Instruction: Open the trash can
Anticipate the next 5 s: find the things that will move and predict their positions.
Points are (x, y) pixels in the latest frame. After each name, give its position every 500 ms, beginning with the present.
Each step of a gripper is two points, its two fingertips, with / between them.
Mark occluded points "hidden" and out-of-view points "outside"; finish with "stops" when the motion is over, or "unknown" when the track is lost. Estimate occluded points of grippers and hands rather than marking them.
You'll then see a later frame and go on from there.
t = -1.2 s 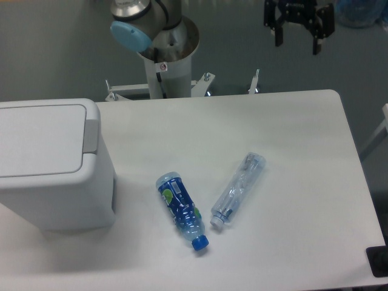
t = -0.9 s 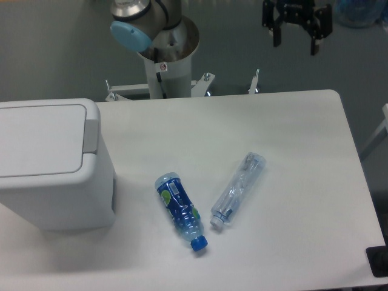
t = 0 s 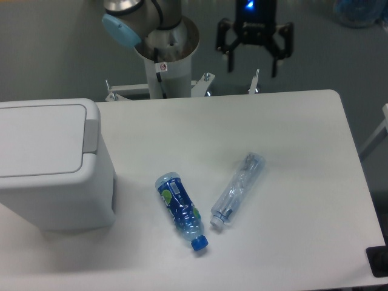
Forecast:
gripper: (273, 76)/(232, 71) (224, 99)/(180, 92) (172, 133)/(127, 122) (142, 153)/(98, 139) (137, 153)/(93, 138) (136, 154)/(94, 139) (137, 155)/(94, 139) (137, 155)/(95, 140) (138, 156)/(96, 141) (135, 151)/(91, 136) (178, 147)/(131, 138)

